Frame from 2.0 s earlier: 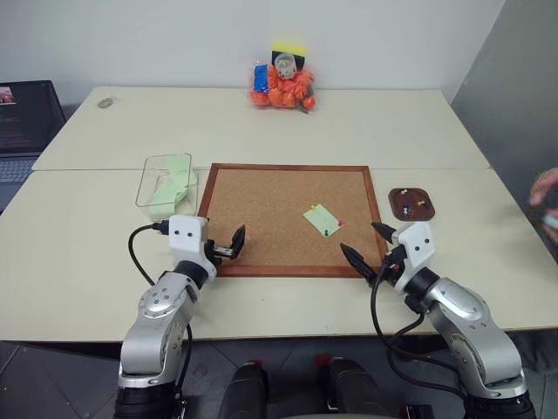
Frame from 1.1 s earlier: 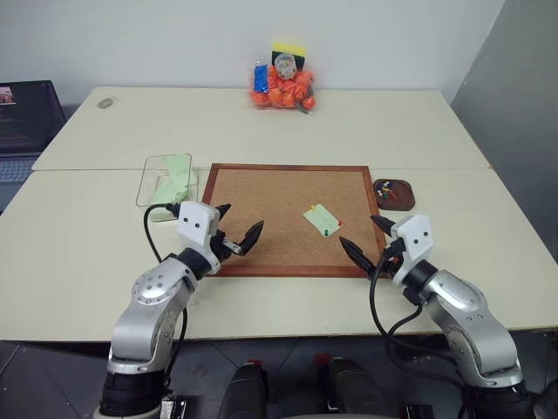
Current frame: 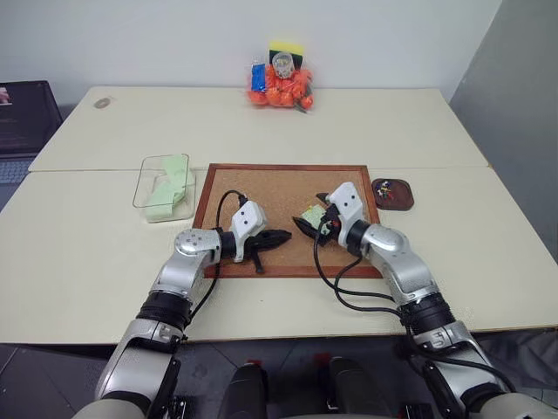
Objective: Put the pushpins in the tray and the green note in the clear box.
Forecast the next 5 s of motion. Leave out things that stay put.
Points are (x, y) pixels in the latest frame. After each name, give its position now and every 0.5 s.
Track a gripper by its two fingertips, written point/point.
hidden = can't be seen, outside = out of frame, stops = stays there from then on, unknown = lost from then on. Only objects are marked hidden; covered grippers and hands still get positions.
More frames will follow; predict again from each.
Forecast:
yellow pushpin: (313, 207) hidden hidden hidden hidden hidden hidden (385, 185) stops
left gripper: (290, 233)/(292, 235) (289, 235)/(290, 238) (288, 238)/(289, 240) (288, 239)/(289, 241) (288, 242)/(289, 244) stops
right gripper: (292, 217)/(316, 195) (296, 212)/(310, 199) (301, 207)/(305, 203) (304, 199)/(307, 196) (325, 179)/(326, 177) (380, 185)/(385, 182) (377, 187)/(392, 182) (351, 205)/(374, 193) (324, 228)/(344, 214) (325, 227)/(341, 216) (332, 224)/(339, 218)

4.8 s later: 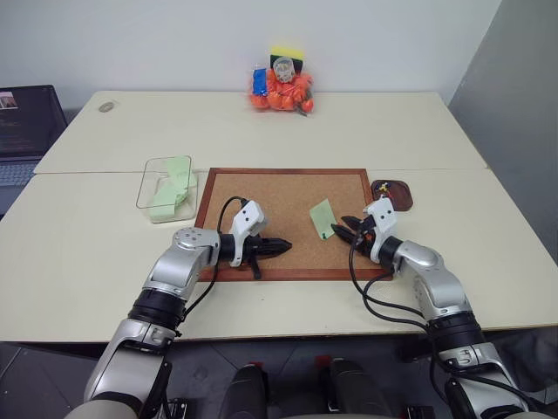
green paper note: (323, 219) (323, 219) (323, 219) (323, 219) (323, 219) (323, 219) (323, 219) (323, 220) (319, 208) (317, 194) (315, 216)
red pushpin: (338, 225) hidden hidden hidden hidden hidden (391, 200) (391, 200) (391, 200) hidden hidden
left gripper: (291, 244)/(292, 245) (291, 244)/(292, 245) (291, 244)/(292, 246) (291, 244)/(292, 246) (290, 244)/(291, 247) (289, 244)/(290, 247) (289, 244)/(290, 247) (289, 245)/(290, 248) (289, 245)/(291, 248) (296, 242)/(299, 248) (304, 216)/(305, 219)
right gripper: (331, 225)/(341, 217) (333, 222)/(336, 218) (374, 194)/(376, 192) (395, 192)/(398, 189) (380, 194)/(400, 188) (341, 221)/(364, 203) (304, 240)/(321, 220) (313, 237)/(316, 231) (317, 216)/(318, 213) (319, 205)/(321, 202) (326, 209)/(328, 206)

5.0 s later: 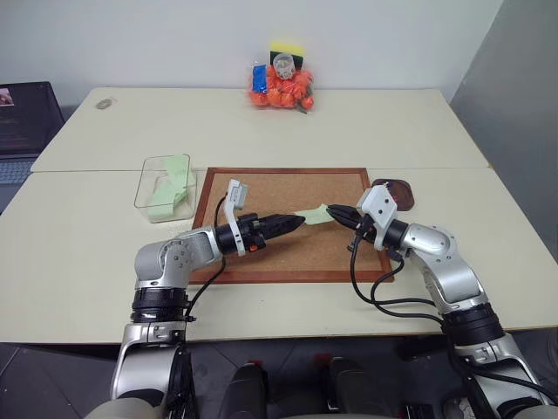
left gripper: (304, 216)/(305, 219) (309, 212)/(310, 214) (311, 212)/(312, 214) (310, 216)/(311, 218) (306, 214)/(306, 216) (299, 209)/(299, 211) (300, 194)/(301, 196) (308, 195)/(309, 198) (316, 208)/(318, 211) (319, 212)/(320, 214) (318, 212)/(319, 214)
right gripper: (326, 209)/(328, 206) (321, 208)/(323, 205) (317, 207)/(319, 204) (314, 207)/(316, 203) (314, 202)/(316, 198) (320, 196)/(323, 193) (329, 192)/(332, 188) (327, 191)/(329, 187) (318, 195)/(320, 191) (313, 198)/(316, 193) (319, 200)/(322, 195)

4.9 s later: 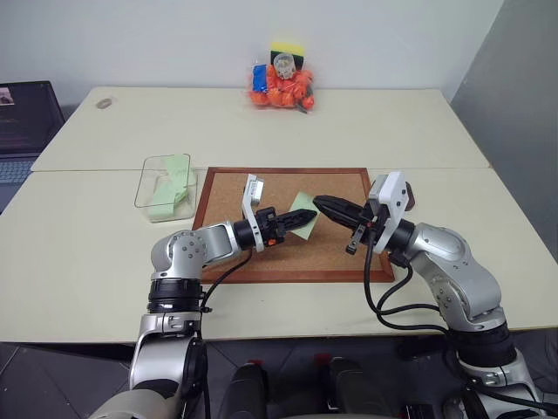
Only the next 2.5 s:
green paper note: (303, 216) (312, 219) (320, 223) (286, 209) (226, 184) (166, 159)
left gripper: (316, 211)/(317, 213) (324, 216)/(325, 218) (332, 222)/(333, 223) (295, 208)/(297, 209) (231, 183)/(233, 184) (166, 158)/(170, 159)
right gripper: (312, 201)/(315, 196) (347, 195)/(350, 191) (382, 189)/(385, 186) (370, 191)/(379, 183) (337, 196)/(354, 179) (305, 201)/(328, 175)

